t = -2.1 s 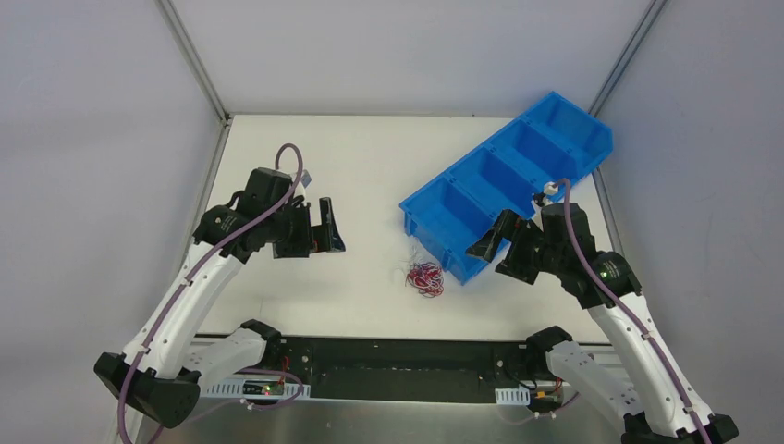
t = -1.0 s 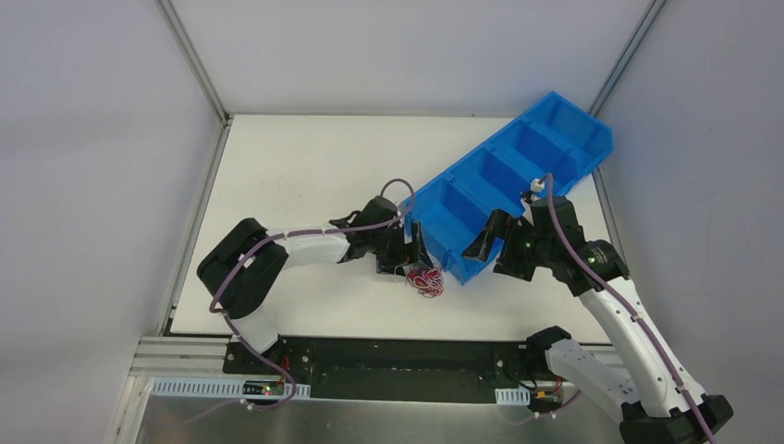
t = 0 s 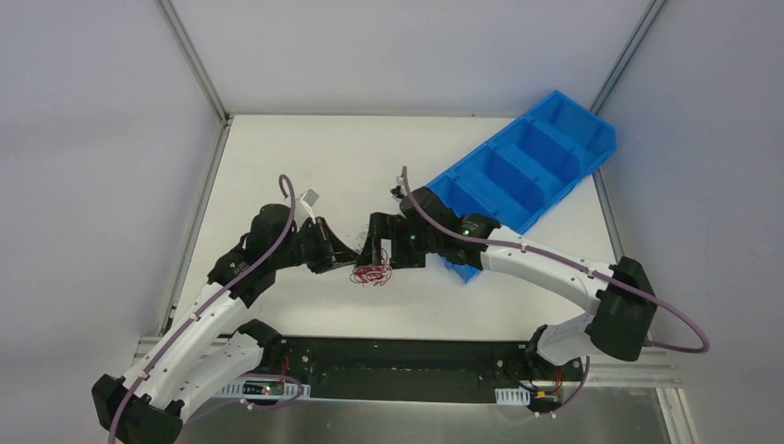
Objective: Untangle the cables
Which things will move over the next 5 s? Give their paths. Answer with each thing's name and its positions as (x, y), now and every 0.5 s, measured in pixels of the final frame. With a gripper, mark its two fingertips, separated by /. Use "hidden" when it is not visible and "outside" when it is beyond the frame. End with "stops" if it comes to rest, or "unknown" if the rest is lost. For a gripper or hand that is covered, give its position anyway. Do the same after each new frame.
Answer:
black cable: (371, 269) (371, 261) (407, 251) (440, 273) (393, 256) (376, 241) (360, 226) (358, 221) (360, 218) (329, 184) (334, 195)
red cable: (371, 272) (375, 271) (418, 260) (452, 271) (419, 263) (396, 251) (373, 238) (366, 227) (366, 214) (344, 196) (345, 193)
red cable: (371, 272) (375, 272) (418, 262) (452, 271) (419, 263) (396, 251) (373, 238) (371, 228) (378, 217) (363, 206) (352, 195)
blue cable: (371, 265) (366, 252) (396, 243) (443, 256) (409, 243) (384, 233) (359, 224) (375, 224) (415, 227) (390, 222) (370, 208)
white cable: (369, 251) (364, 238) (389, 233) (437, 250) (419, 244) (395, 232) (372, 221) (385, 217) (420, 217) (398, 218) (371, 193)
robot's left gripper: (359, 257)/(360, 257) (351, 248)/(352, 247) (318, 228)/(319, 227) (278, 220)/(280, 218) (288, 227)/(306, 199) (333, 232)/(344, 221) (357, 250)/(365, 246) (337, 229)/(338, 229) (278, 192)/(279, 190) (240, 123)/(240, 122) (267, 174)/(269, 169)
robot's right gripper: (358, 263)/(389, 264) (367, 257)/(367, 257) (415, 245)/(415, 245) (457, 260)/(457, 260) (417, 248)/(417, 248) (377, 233)/(378, 233) (357, 221)/(357, 221) (388, 218)/(388, 219) (422, 220)/(422, 220) (408, 223)/(408, 223) (371, 179)/(371, 179)

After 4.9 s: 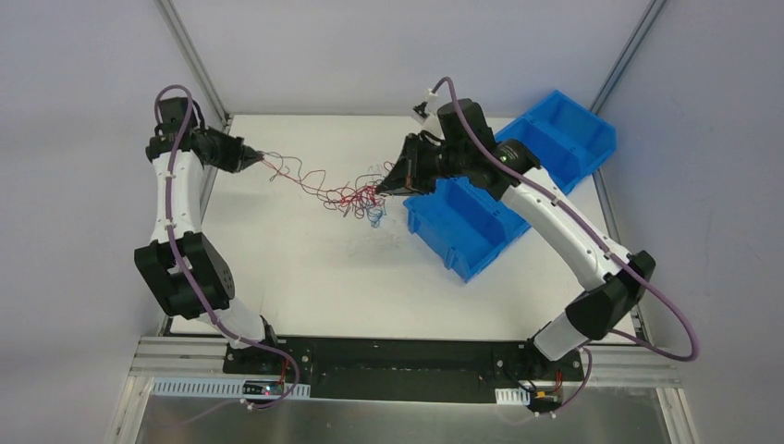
black cable: (333, 188) (339, 224) (330, 212) (321, 198) (315, 189) (323, 193) (318, 187) (322, 195) (319, 189) (334, 190) (359, 218)
red cable: (344, 193) (350, 194) (335, 175) (320, 157) (308, 141) (312, 140) (310, 138) (312, 138) (309, 140) (306, 186) (304, 232)
red cable: (354, 196) (344, 189) (331, 169) (318, 150) (308, 133) (310, 130) (308, 128) (308, 127) (305, 131) (301, 181) (303, 230)
blue cable: (375, 213) (352, 187) (335, 173) (319, 159) (306, 147) (312, 146) (309, 149) (312, 151) (310, 154) (311, 196) (336, 224)
white cable: (376, 199) (349, 169) (332, 161) (315, 152) (302, 144) (310, 138) (306, 145) (310, 142) (306, 147) (306, 184) (319, 209)
robot's left gripper: (262, 156)/(262, 154) (305, 188)/(319, 166) (330, 180)/(342, 157) (323, 161)/(323, 160) (293, 126)/(293, 125) (294, 121)/(294, 119) (294, 119)/(294, 118) (295, 118)/(295, 117) (289, 117)/(289, 116) (286, 176)/(286, 174) (288, 229)/(289, 228)
robot's right gripper: (379, 191)/(379, 191) (354, 168)/(354, 168) (351, 166)/(352, 166) (380, 157)/(381, 158) (375, 140)/(394, 158) (306, 162)/(327, 173) (311, 174)/(321, 177) (313, 173)/(319, 174) (316, 179)/(316, 179) (354, 96)/(354, 96) (428, 34)/(428, 34)

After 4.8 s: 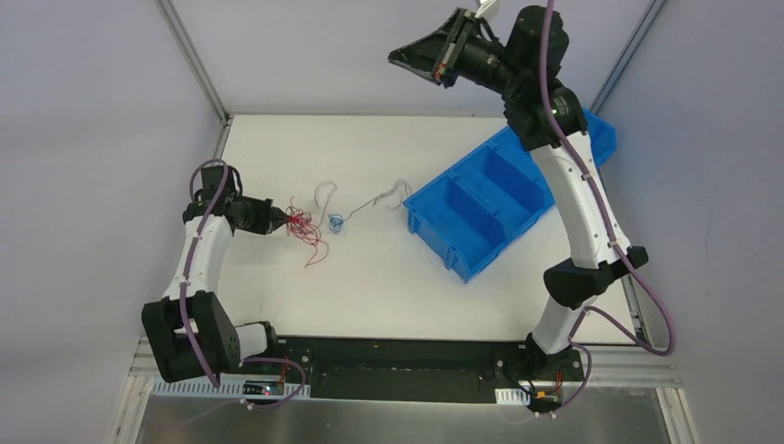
black cable: (359, 207) (360, 234) (360, 234) (360, 234) (360, 234) (358, 227) (342, 186) (342, 143) (396, 113) (532, 83) (573, 70)
red cable: (305, 231) (302, 231) (300, 223) (303, 225) (306, 228) (307, 228) (302, 228) (335, 230) (344, 231) stops
red cable: (304, 228) (301, 231) (299, 223) (302, 225) (304, 228) (306, 229) (302, 232) (330, 233) (338, 233) stops
white cable: (321, 204) (317, 216) (318, 216) (319, 216) (320, 216) (320, 217) (322, 221) stops
robot's left gripper: (288, 218)/(289, 217) (286, 218)/(286, 217) (285, 209)/(285, 207) (289, 214)/(289, 213) (292, 215)/(292, 213) (293, 214)/(293, 212) (286, 223)/(287, 220) (282, 239)/(289, 219) (295, 203)/(305, 171) (307, 180)/(318, 149) (308, 181)/(318, 150)
robot's right gripper: (391, 54)/(391, 54) (404, 90)/(411, 95) (364, 201)/(379, 205) (348, 211)/(359, 216) (341, 221)/(349, 224) (352, 224)/(352, 224) (352, 148)/(352, 148) (360, 81)/(360, 81) (410, 60)/(410, 60) (567, 39)/(567, 39) (586, 71)/(586, 71)

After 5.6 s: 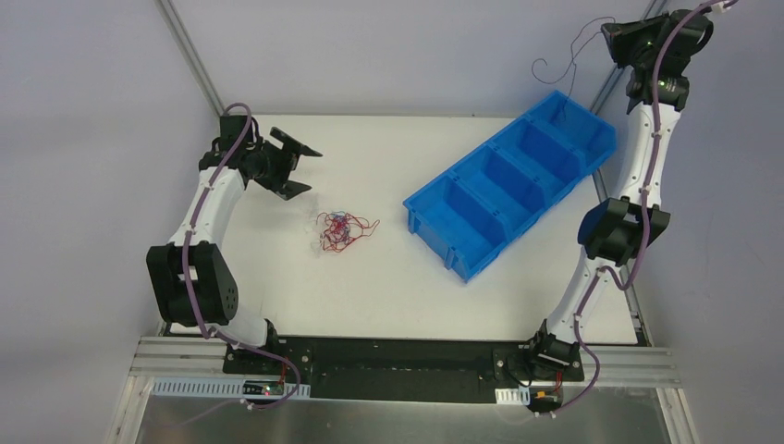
black cable: (570, 61) (573, 89) (577, 115) (567, 130) stops
red cable: (344, 231) (344, 231) (344, 231) (344, 231) (344, 231) (344, 232) (343, 233) (343, 233) (343, 233) (341, 228) (340, 214)
robot's left gripper: (309, 185)/(320, 155) (310, 186)/(321, 155) (309, 186)/(320, 156) (311, 206)/(323, 178) (309, 230)/(323, 211) (319, 236)/(326, 227) (323, 231)/(325, 229) (324, 232)/(325, 230) (323, 231)/(325, 229) (292, 214)/(303, 187) (327, 214)/(339, 189)
robot's right gripper: (607, 27)/(607, 27) (608, 50)/(608, 50) (612, 88)/(612, 89) (578, 85)/(589, 110) (403, 127)/(421, 138) (357, 202)/(379, 206) (341, 230)/(355, 229) (341, 229)/(349, 230) (338, 225)/(338, 225) (333, 204)/(333, 204) (318, 182)/(318, 182)

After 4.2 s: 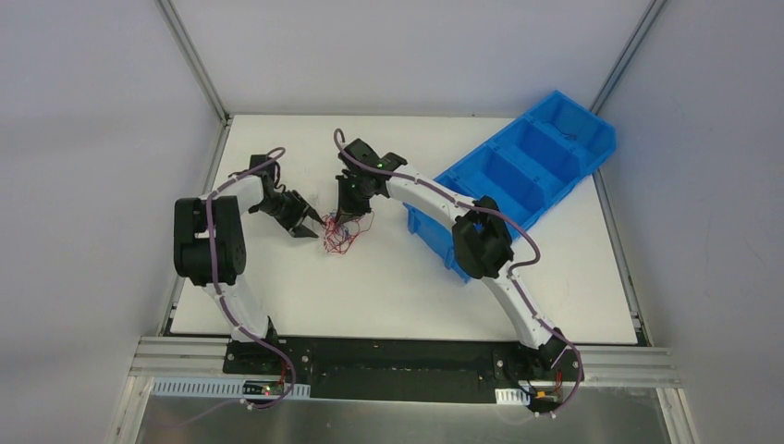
red cable: (343, 233) (340, 224) (345, 200) (357, 164) (362, 167) (350, 212) (348, 212) (348, 213) (345, 216) (340, 221) (337, 223)
red cable: (339, 237) (338, 230) (336, 230) (334, 235) (326, 239) (317, 242) stops
blue cable: (342, 229) (340, 226) (336, 227) (330, 232) (315, 237) (302, 239) stops
white cable: (328, 224) (327, 223) (324, 224) (321, 227) (308, 230) (295, 234) stops
robot's left gripper: (316, 234)/(324, 223) (299, 203)/(310, 173) (338, 228)/(343, 219) (327, 237)/(328, 236) (298, 239)/(298, 238) (291, 242)/(292, 240) (288, 234)/(289, 231) (289, 237)/(290, 235) (293, 248)/(294, 247) stops
robot's right gripper: (338, 223)/(338, 223) (328, 202)/(328, 202) (313, 160)/(313, 160) (356, 88)/(356, 88) (451, 31)/(451, 31) outside (342, 195)/(365, 198) (326, 220)/(349, 219) (330, 228)/(352, 232) (334, 226)/(349, 232) (342, 236)/(342, 236)

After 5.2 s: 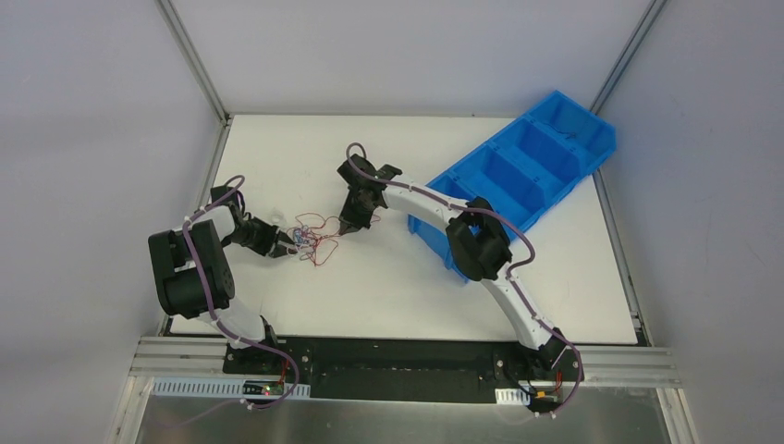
red cable: (336, 224) (328, 170) (320, 116) (418, 100) (533, 111) (542, 163) (546, 174) stops
blue cable: (304, 242) (304, 244) (305, 247) (305, 248) (305, 248) (306, 250) (305, 254) (305, 258) (305, 259) (306, 259) (312, 257)
white cable: (292, 233) (296, 238) (301, 244) (303, 245) (303, 245) (303, 246) (303, 249) (303, 252) (304, 253) stops
robot's left gripper: (295, 251)/(297, 244) (298, 223)/(311, 202) (313, 247)/(323, 235) (312, 248)/(322, 235) (312, 248)/(322, 235) (311, 249)/(323, 233) (316, 246)/(318, 244) (317, 251)/(318, 249) (317, 252)/(318, 250) (317, 251)/(318, 249) (294, 233)/(306, 215)
robot's right gripper: (342, 232)/(342, 232) (334, 204)/(334, 204) (329, 126)/(329, 126) (463, 16)/(463, 16) (543, 87)/(543, 87) (552, 136)/(556, 142) (465, 116)/(481, 131) (333, 217)/(353, 219) (334, 234)/(350, 234) (333, 245)/(337, 246) (341, 233)/(341, 233)

